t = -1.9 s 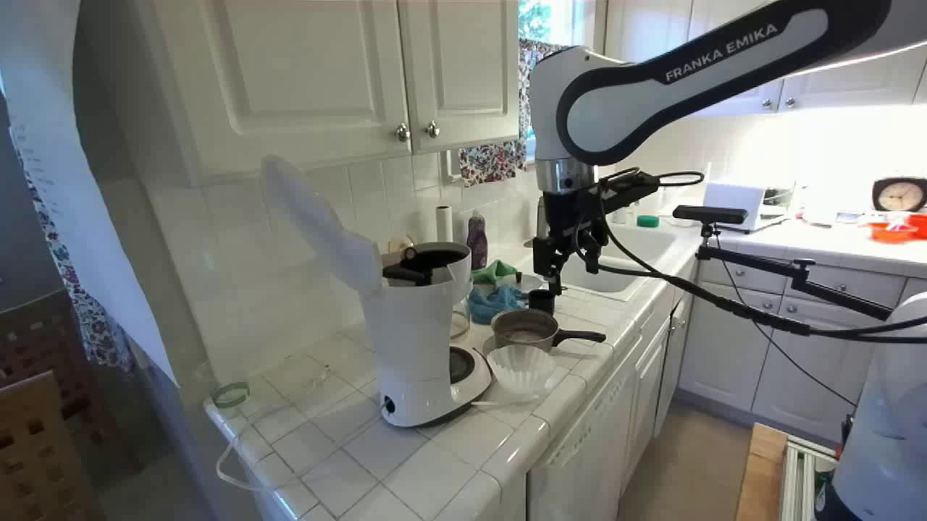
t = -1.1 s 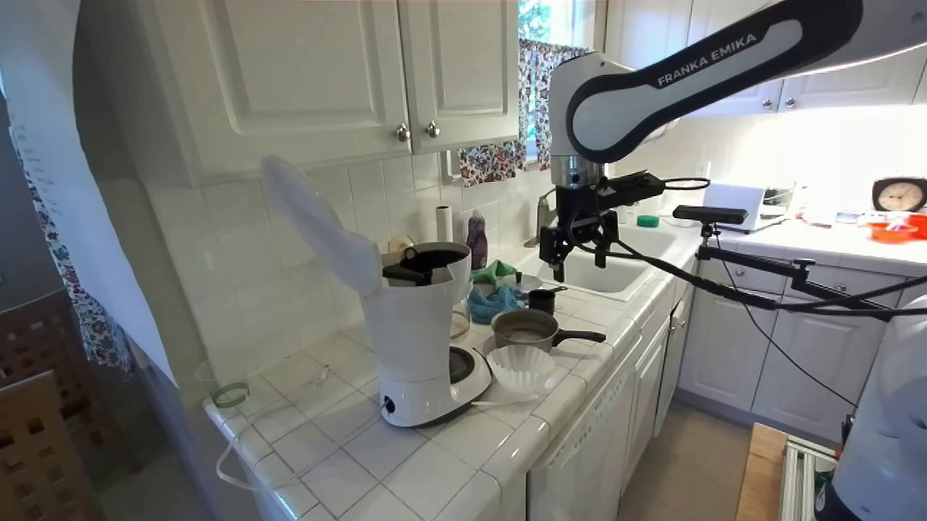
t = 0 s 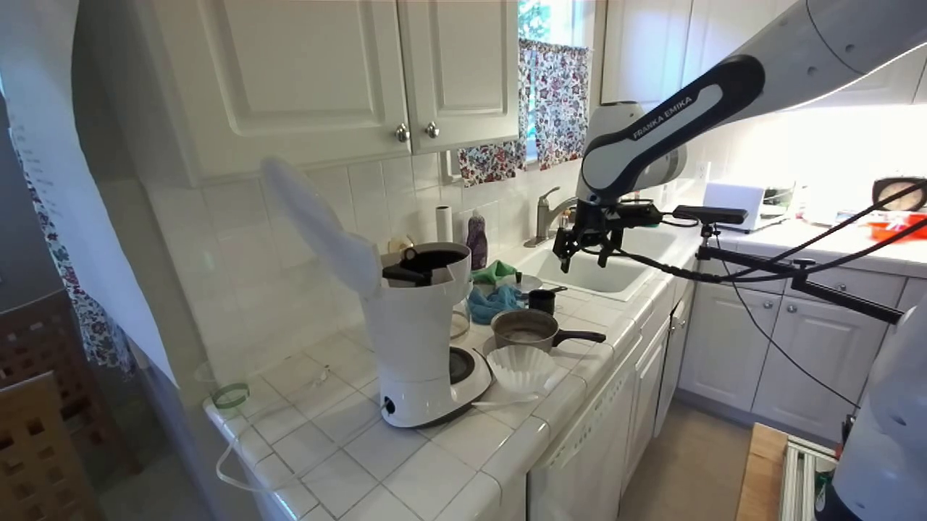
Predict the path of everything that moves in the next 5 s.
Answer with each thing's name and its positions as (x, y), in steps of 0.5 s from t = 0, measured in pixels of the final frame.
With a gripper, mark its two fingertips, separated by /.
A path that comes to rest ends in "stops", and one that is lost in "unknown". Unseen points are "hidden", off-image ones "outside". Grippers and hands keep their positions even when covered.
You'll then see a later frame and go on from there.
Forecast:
gripper: (600, 265)/(566, 271) (599, 265)/(565, 271) (610, 261)/(575, 264) (610, 258)/(575, 259) (593, 264)/(561, 263) (583, 266)/(552, 265) (578, 277)/(548, 275) (572, 283)/(542, 282) (567, 287)/(538, 286) stops

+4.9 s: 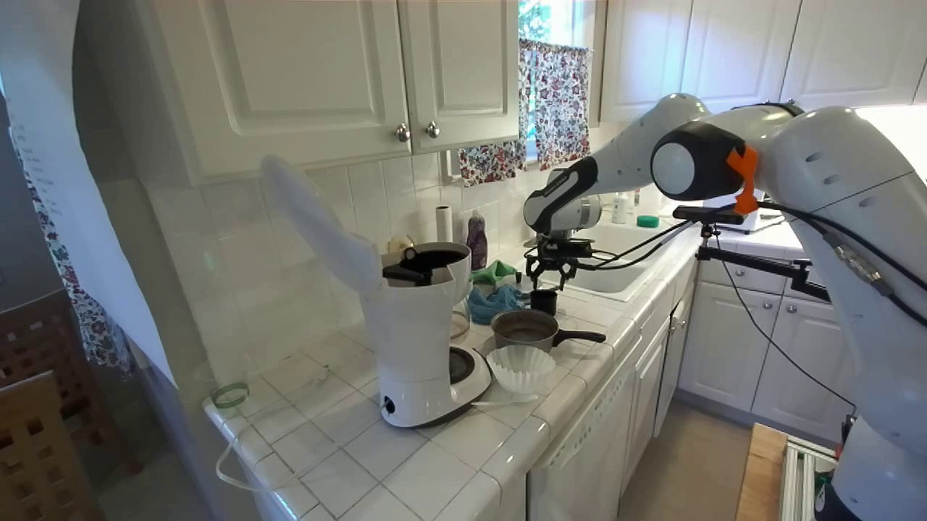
black measuring cup: (545, 301) (545, 301) (546, 301) (547, 302) (547, 302) (541, 292) (544, 284) (547, 281) (542, 277) stops
gripper: (561, 289)/(537, 288) (563, 289)/(534, 288) (560, 294)/(537, 294) (552, 296)/(543, 296) (549, 293)/(541, 293) (541, 281)/(533, 282) (539, 272)/(531, 275) (538, 269)/(531, 274) (531, 265)/(526, 271) (526, 262)/(520, 269) (526, 258)/(520, 265)

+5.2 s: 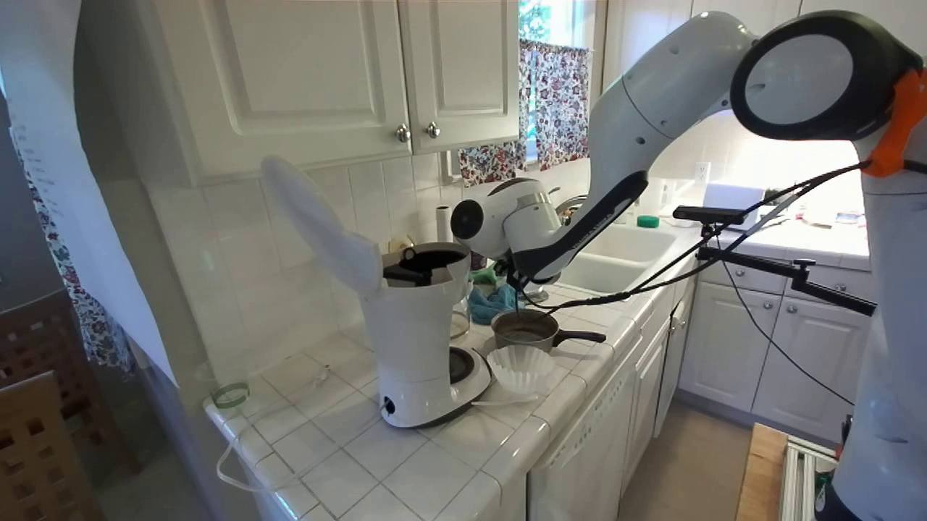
black measuring cup: (542, 272) hidden hidden hidden hidden hidden hidden (550, 249) stops
gripper: (526, 252)/(521, 260) (526, 244)/(520, 251) (528, 246)/(522, 254) (533, 243)/(528, 251) (530, 238)/(525, 246) (526, 236)/(521, 244) (522, 241)/(518, 249) (521, 239)/(517, 247) stops

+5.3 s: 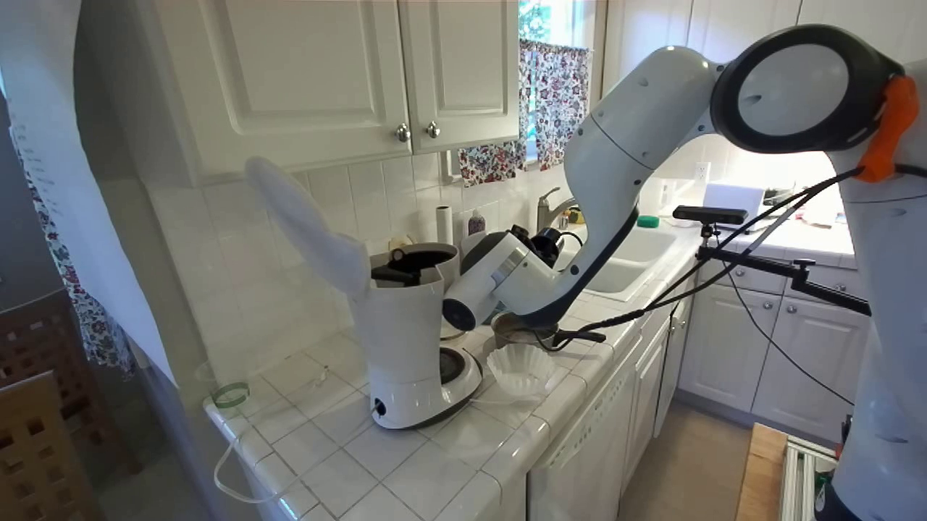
black measuring cup: (547, 245) (549, 243) hidden hidden hidden (567, 271) (572, 280) (578, 283) (583, 288) (588, 293) (585, 297)
gripper: (522, 232)/(518, 240) (522, 232)/(519, 240) (532, 234)/(528, 242) (542, 231)/(537, 239) (549, 241)/(544, 248) (548, 258)/(544, 264) (553, 271)/(549, 276) (561, 272)/(558, 277) (572, 281)/(569, 286) (573, 285)/(571, 290) (565, 287)/(563, 291)

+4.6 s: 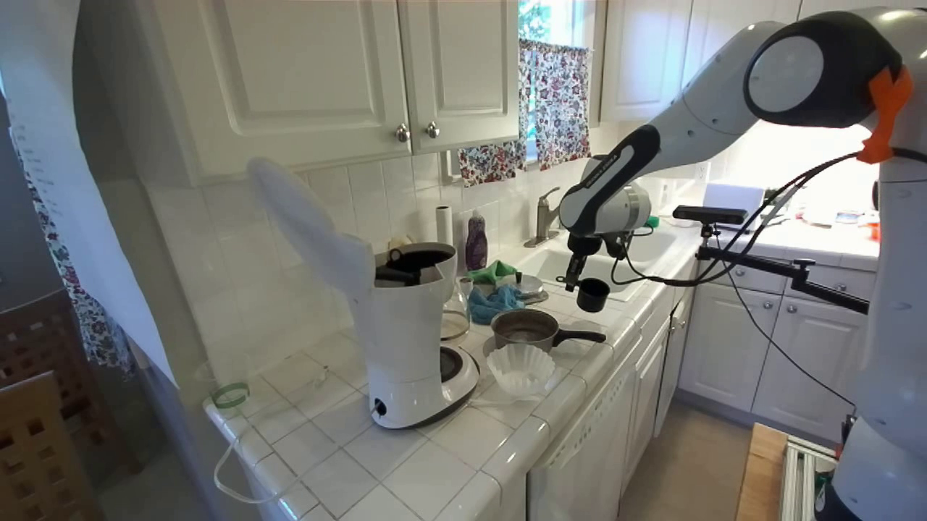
black measuring cup: (589, 294) (583, 297) (580, 302) stops
gripper: (572, 285)/(570, 290) (565, 288)/(563, 292) (562, 296)/(560, 301) (561, 297)/(559, 301) (560, 294)/(556, 302) (562, 283)/(554, 298) (564, 270)/(553, 284) (563, 268)/(552, 282) (548, 256)/(542, 273) (535, 258)/(533, 274) (536, 259)/(535, 275)

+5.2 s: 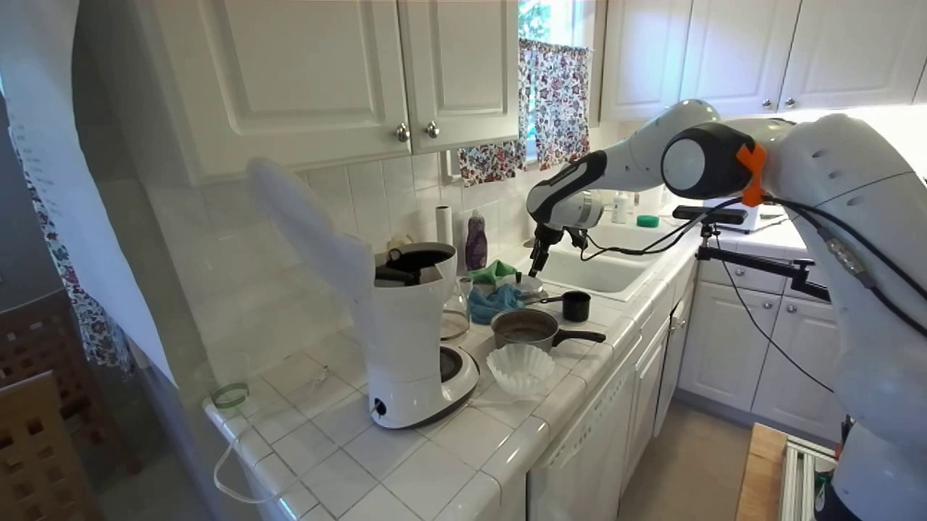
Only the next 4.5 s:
small white bowl: (521, 285) (521, 285) (521, 285) (521, 285) (521, 284) (517, 278) (510, 266) (505, 265) (505, 277) (505, 287)
gripper: (533, 260)/(532, 276) (527, 263)/(526, 280) (521, 266)/(522, 283) (518, 273)/(520, 281) (518, 273)/(518, 278) (516, 266)/(516, 271) (509, 248)/(510, 254) (505, 249)/(506, 254) (504, 261)/(506, 266) (505, 274)/(507, 280)

